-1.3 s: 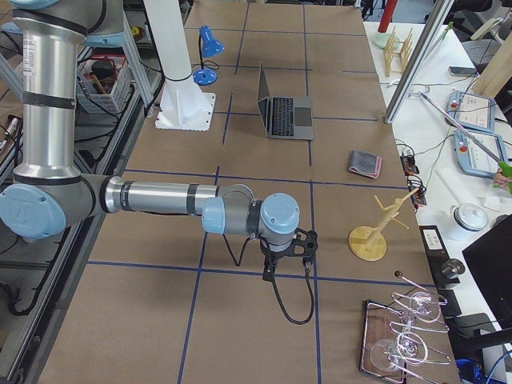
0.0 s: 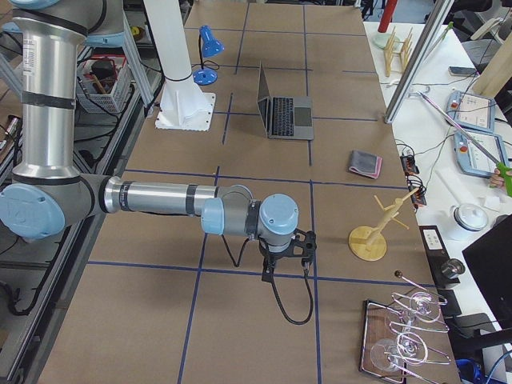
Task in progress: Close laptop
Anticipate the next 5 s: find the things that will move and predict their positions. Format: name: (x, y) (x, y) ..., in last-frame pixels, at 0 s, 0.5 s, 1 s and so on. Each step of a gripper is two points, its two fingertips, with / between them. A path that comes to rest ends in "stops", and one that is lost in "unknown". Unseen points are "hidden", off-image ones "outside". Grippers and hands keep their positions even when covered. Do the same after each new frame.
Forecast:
left gripper: (267, 282)/(267, 279) (272, 276)/(272, 274) (276, 270)/(276, 268) (280, 264)/(280, 262) (280, 220)/(280, 218) (280, 172)/(280, 170) (260, 134)/(260, 132) (240, 119)/(240, 117) (234, 110)/(234, 107) (245, 109)/(245, 106) (256, 107)/(256, 105)
right gripper: outside outside outside outside outside (282, 22)/(282, 20) (271, 31)/(271, 30) (258, 45)/(258, 44) (250, 57)/(250, 56) (250, 65)/(250, 64) (250, 74)/(250, 72)

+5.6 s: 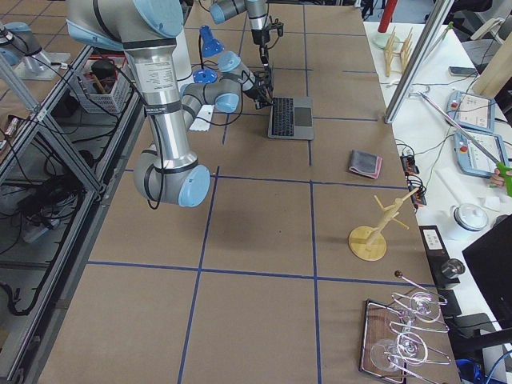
left gripper: (270, 106)/(270, 103) (278, 108)/(278, 106) (286, 111)/(286, 109) (295, 114)/(295, 112) (300, 118)/(300, 115) (304, 118)/(304, 115) (307, 117)/(307, 115) (311, 116)/(311, 114) (308, 131)/(308, 129) (300, 161)/(300, 159) (290, 208)/(290, 206)
right gripper: (267, 70)/(267, 68) (276, 73)/(276, 71) (284, 76)/(284, 75) (293, 80)/(293, 78) (297, 86)/(297, 84) (301, 87)/(301, 85) (306, 87)/(306, 85) (311, 86)/(311, 85) (311, 75)/(311, 73) (309, 53)/(309, 52) (305, 21)/(305, 20)

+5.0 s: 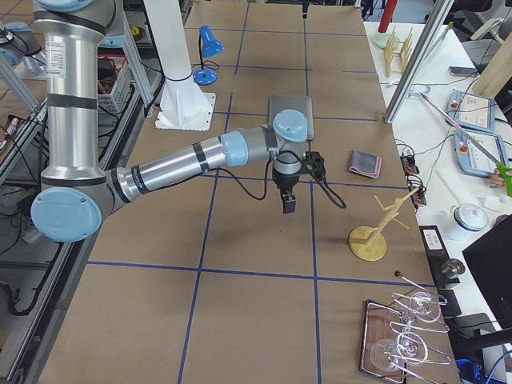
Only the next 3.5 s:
left gripper: (289, 213)/(289, 210) (286, 239)/(286, 237) (282, 261)/(282, 258) (275, 273)/(275, 271) (269, 285)/(269, 283) stops

